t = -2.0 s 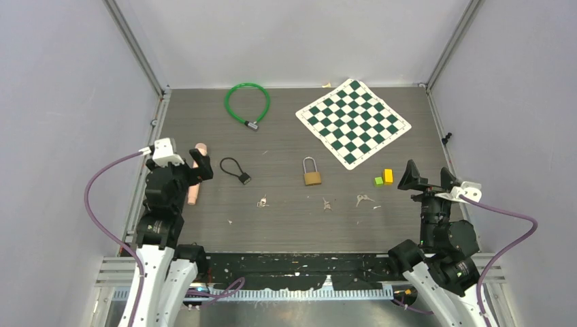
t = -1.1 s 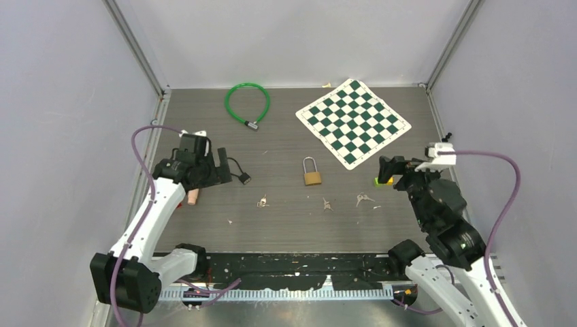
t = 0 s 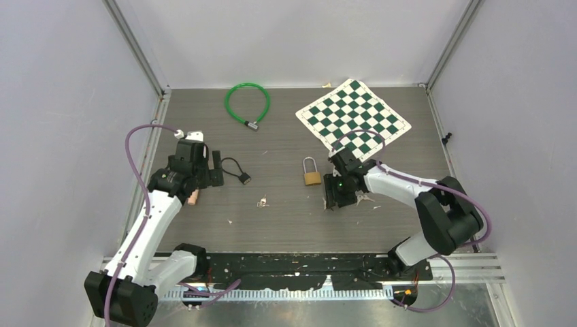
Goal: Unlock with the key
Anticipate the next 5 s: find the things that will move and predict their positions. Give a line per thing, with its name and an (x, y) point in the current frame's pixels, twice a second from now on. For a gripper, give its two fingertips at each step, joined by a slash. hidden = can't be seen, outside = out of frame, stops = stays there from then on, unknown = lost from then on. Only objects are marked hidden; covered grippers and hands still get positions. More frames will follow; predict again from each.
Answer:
small silver keys on a ring: (326, 204) (326, 207) (326, 208) hidden (299, 206) (295, 208) (293, 210) (294, 205) (286, 184) (284, 166) (287, 165)
robot's left gripper: (189, 181)/(218, 178) (189, 182)/(218, 178) (190, 182)/(219, 178) (218, 180)/(244, 177) (263, 183)/(280, 184) (285, 185)/(293, 189) (295, 194)/(301, 198) (300, 194)/(300, 195) (285, 169)/(286, 169) (282, 155)/(282, 155) (286, 152)/(286, 152)
robot's right gripper: (327, 207)/(339, 206) (320, 207)/(328, 205) (323, 208)/(327, 206) (319, 210)/(320, 210) (301, 206)/(301, 206) (296, 210)/(296, 209) (295, 209)/(295, 209) (294, 211)/(298, 203) (303, 189)/(321, 173) (299, 169)/(314, 153) (295, 162)/(300, 155)

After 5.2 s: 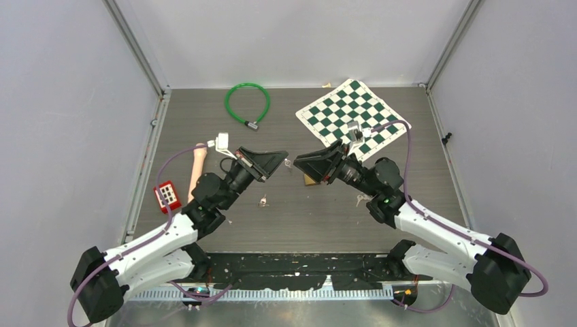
small silver keys on a ring: (288, 164) (289, 164) (289, 163) (291, 164) (293, 165) (297, 168) (302, 172) (304, 175) (304, 175) (302, 178) (302, 182)
robot's left gripper: (286, 151)/(286, 151) (288, 151)/(288, 151) (288, 150)/(288, 150) (290, 150)/(290, 150) (287, 151)/(288, 151) (247, 165)/(262, 156) (230, 187)/(254, 174) (235, 185)/(254, 175) (236, 184)/(250, 173) (240, 179)/(246, 174) (245, 175)/(250, 168)
robot's right gripper: (295, 161)/(297, 156) (293, 160)/(294, 158) (292, 159)/(293, 157) (291, 159)/(291, 158) (291, 159)/(291, 159) (300, 164)/(300, 164) (308, 166)/(308, 166) (308, 172)/(308, 172) (307, 174)/(307, 173) (306, 177)/(306, 176) (303, 182)/(303, 182)

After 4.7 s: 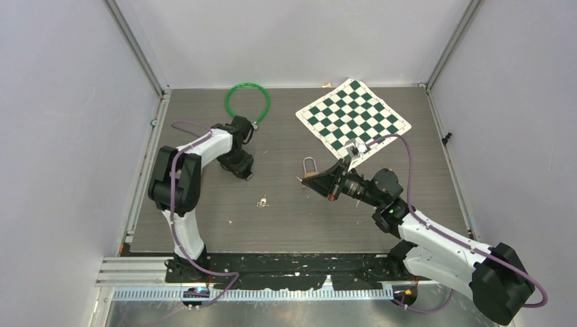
small silver keys on a ring: (300, 182) (303, 183) (292, 190) (289, 188) (289, 185) (289, 185) (290, 183) stops
black cable lock: (239, 167) (248, 169) (256, 154) (267, 162) (272, 163) (274, 163) (276, 163) (278, 162) (280, 162) (279, 162) (275, 163)
robot's left gripper: (241, 176)/(247, 170) (250, 179)/(255, 172) (262, 165)/(266, 157) (274, 176)/(279, 169) (278, 178)/(283, 171) (280, 179)/(286, 171) (281, 177)/(286, 170) (285, 175)/(290, 167) (288, 177)/(293, 170) (287, 177)/(291, 170) (284, 177)/(287, 168)
robot's right gripper: (303, 180)/(303, 179) (306, 183)/(306, 183) (294, 190)/(294, 190) (290, 190)/(291, 190) (293, 184)/(293, 184) (292, 184)/(292, 184) (292, 183)/(292, 183) (296, 180)/(296, 180) (299, 181)/(299, 181) (298, 179)/(299, 179) (294, 180)/(294, 180)

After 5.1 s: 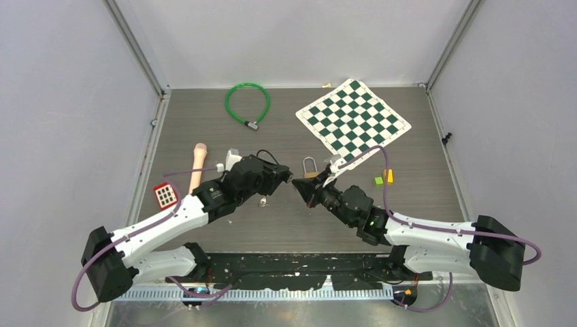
small silver keys on a ring: (291, 181) (291, 179) (288, 179) (291, 172) (292, 167) (290, 177) (287, 181) (285, 179) stops
black cable lock: (274, 163) (272, 163) (270, 164) (273, 160) (274, 155) (273, 160) (269, 161) (269, 159) (269, 158) (271, 156) (268, 153)
robot's left gripper: (284, 177)/(287, 169) (283, 176)/(285, 167) (281, 177)/(283, 169) (284, 170)/(285, 162) (286, 165)/(288, 157) (282, 171)/(284, 164) (277, 173)/(281, 166) (278, 172)/(281, 164) (279, 172)/(282, 164) (280, 169)/(283, 163) (280, 166)/(281, 162)
robot's right gripper: (294, 180)/(294, 180) (294, 176)/(295, 176) (290, 178)/(290, 177) (292, 170)/(292, 169) (293, 163)/(294, 162) (293, 168)/(305, 161) (290, 181)/(297, 176) (285, 181)/(290, 178) (285, 179)/(288, 177) stops

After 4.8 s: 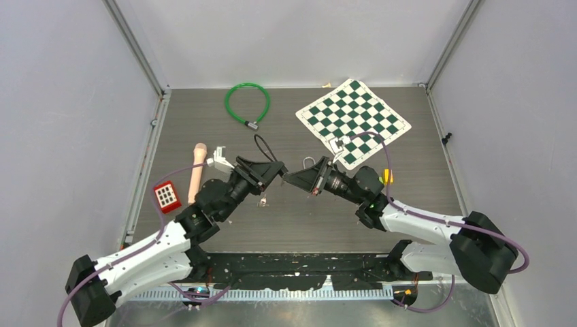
black cable lock: (270, 154) (263, 153) (257, 151) (253, 151) (256, 151) (259, 150) (267, 149) (266, 150) (267, 149) (266, 161) (271, 162)
robot's left gripper: (280, 167)/(282, 163) (278, 167)/(279, 164) (265, 157)/(268, 153) (267, 161)/(270, 156) (270, 163)/(273, 158) (268, 164)/(274, 155) (264, 167)/(268, 161) (269, 162)/(273, 156) (276, 155)/(276, 155) (273, 167)/(273, 166) (253, 166)/(257, 156)
robot's right gripper: (285, 176)/(285, 176) (289, 173)/(287, 174) (297, 177)/(303, 170) (279, 179)/(293, 162) (270, 169)/(285, 153) (274, 163)/(278, 159) (279, 164)/(283, 160) (279, 165)/(283, 161) (279, 167)/(283, 163) (279, 178)/(282, 173) (286, 178)/(289, 173)

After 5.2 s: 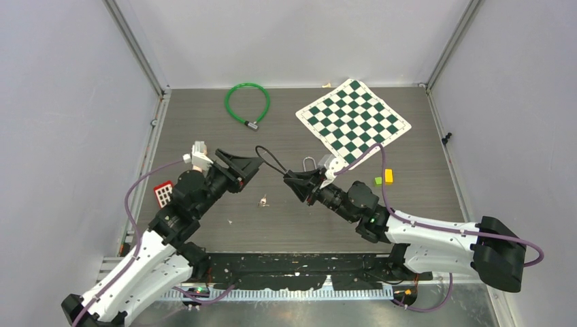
black cable lock: (273, 162) (273, 163) (272, 165) (278, 161) (288, 148) (315, 117) hidden hidden hidden (418, 154) (418, 154)
robot's left gripper: (258, 168)/(262, 158) (280, 165)/(286, 158) (282, 161)/(282, 160) (259, 147)/(260, 144) (230, 165)/(248, 151) (168, 181)/(197, 167) (171, 187)/(201, 177) (167, 187)/(198, 177) (170, 187)/(200, 177) stops
robot's right gripper: (286, 178)/(290, 174) (286, 178)/(290, 174) (286, 177)/(289, 173) (288, 186)/(291, 181) (310, 164)/(315, 161) (335, 142)/(340, 140) (399, 135)/(404, 136) (410, 170)/(416, 172) (401, 157)/(425, 166) (321, 165)/(345, 161) (303, 178)/(325, 173)

